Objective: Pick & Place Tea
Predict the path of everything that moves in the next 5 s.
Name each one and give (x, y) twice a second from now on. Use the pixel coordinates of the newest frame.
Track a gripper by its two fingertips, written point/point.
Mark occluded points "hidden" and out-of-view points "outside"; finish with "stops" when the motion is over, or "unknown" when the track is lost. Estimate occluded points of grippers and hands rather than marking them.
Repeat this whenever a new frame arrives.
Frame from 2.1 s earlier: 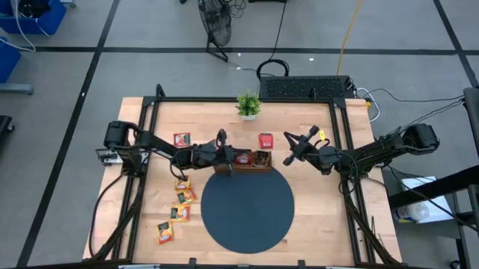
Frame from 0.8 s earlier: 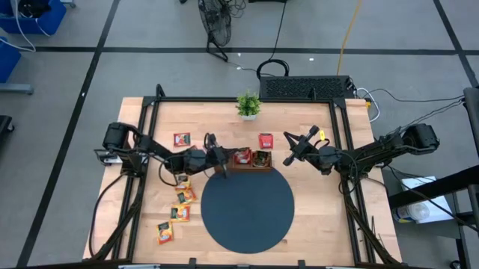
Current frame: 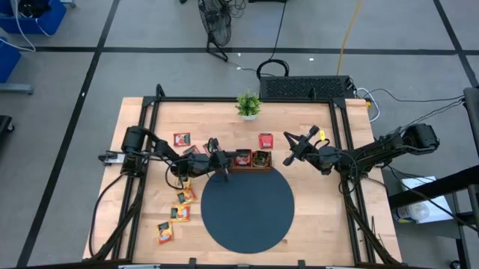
robot's left gripper: (241, 154)/(241, 154) (241, 152)/(241, 153) (238, 147)/(240, 152) (237, 139)/(240, 147) (244, 163)/(244, 163) (243, 165)/(243, 165) (241, 165)/(241, 165) (240, 163)/(240, 163) (238, 157)/(238, 157) (238, 154)/(238, 154) (238, 163)/(238, 163)

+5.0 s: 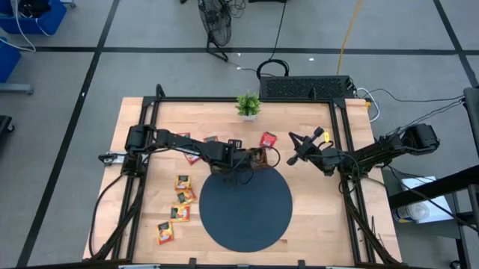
wooden tea box: (239, 160) (239, 166) (239, 166) (236, 166) (233, 165) stops
red tea packet: hidden hidden (239, 162) (235, 162) (232, 162) stops
red tea packet: (268, 140) (268, 140) (268, 140) hidden hidden hidden hidden (294, 191) (297, 197) (297, 197) (289, 193)
robot's left gripper: (238, 163)/(238, 163) (241, 169)/(241, 170) (247, 155)/(247, 157) (242, 142)/(243, 145) (239, 141)/(240, 144) (239, 141)/(239, 145) (249, 148)/(249, 152) (268, 151)/(266, 162) (288, 176)/(279, 187) (289, 180)/(281, 191) (279, 185)/(270, 193)
robot's right gripper: (289, 132)/(289, 132) (289, 132)/(289, 132) (281, 136)/(283, 133) (267, 147)/(272, 136) (268, 152)/(271, 144) (271, 149)/(272, 148) (272, 168)/(272, 167) (293, 191)/(293, 190) (300, 200)/(300, 199) (299, 200)/(299, 200) (290, 196)/(289, 195)

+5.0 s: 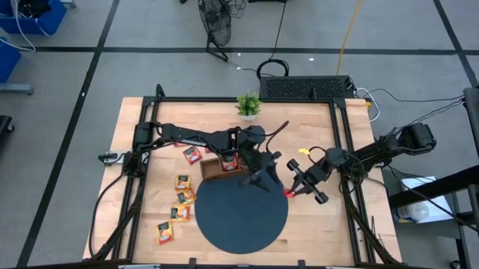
red tea packet: (289, 193) (285, 188) (280, 183) (277, 179) hidden hidden hidden hidden (233, 164) stops
robot's left gripper: (279, 185)/(270, 193) (280, 175)/(274, 183) (279, 173)/(275, 181) (277, 176)/(277, 176) (261, 157)/(261, 157) (227, 153)/(227, 153) (218, 158)/(218, 158) (221, 162)/(221, 162) stops
robot's right gripper: (290, 196)/(289, 195) (279, 185)/(279, 184) (279, 184)/(279, 183) (279, 184)/(279, 183) (274, 175)/(273, 172) (271, 159)/(272, 156) stops

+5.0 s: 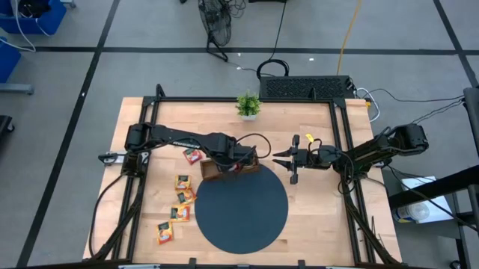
red tea packet: (233, 165) hidden hidden hidden hidden hidden hidden hidden hidden (225, 158) (225, 158)
robot's left gripper: (220, 159)/(222, 163) (225, 152)/(228, 159) (225, 166)/(225, 166) (229, 171)/(229, 172) (228, 171)/(228, 171) (226, 168)/(226, 168) (221, 161)/(221, 161) (205, 137)/(205, 138) (201, 133)/(205, 138) (204, 120)/(210, 130) (207, 137)/(210, 147)
robot's right gripper: (272, 159)/(272, 155) (271, 159)/(272, 155) (271, 160)/(272, 156) (271, 160)/(272, 156) (271, 160)/(272, 156) (271, 160)/(272, 156) (271, 160)/(272, 156) (271, 160)/(271, 157) (272, 156)/(272, 152) (275, 139)/(276, 137) (277, 132)/(278, 130)

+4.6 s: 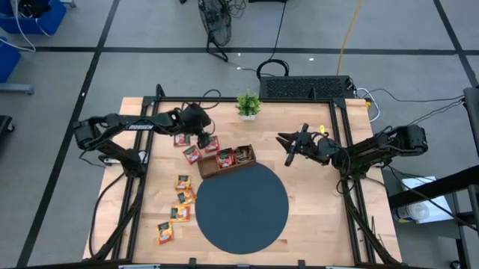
red tea packet: (211, 143) (212, 140) (213, 137) (213, 134) hidden hidden hidden (207, 132) hidden (228, 128) (239, 132)
robot's left gripper: (206, 124)/(211, 134) (208, 138)/(210, 148) (213, 138)/(217, 147) (206, 135)/(206, 135) (200, 128)/(200, 129) (191, 130)/(201, 137) (192, 135)/(201, 142) (199, 139)/(200, 141) (201, 134)/(201, 134) (220, 130)/(220, 130) (233, 134)/(233, 134)

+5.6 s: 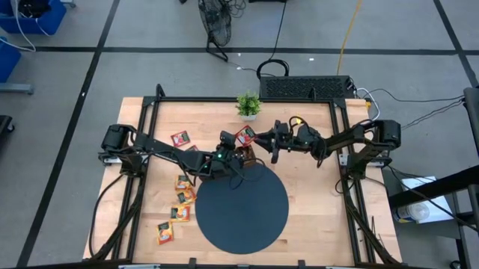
red tea packet: (245, 135) (246, 136) (246, 137) (244, 152) (243, 156) (243, 156) (238, 156) (228, 156) stops
robot's left gripper: (236, 135)/(236, 135) (237, 135)/(237, 135) (236, 137)/(236, 138) (244, 141)/(245, 148) (247, 148)/(248, 160) (252, 152)/(252, 158) (241, 153)/(241, 153) (225, 156)/(225, 156) (225, 159)/(225, 159) (229, 158)/(229, 158) (228, 162)/(228, 162)
robot's right gripper: (253, 140)/(254, 136) (251, 135)/(252, 131) (252, 135)/(252, 135) (253, 153)/(253, 153) (251, 154)/(251, 154) (251, 154)/(251, 154) (253, 153)/(253, 153) (252, 149)/(252, 149) stops

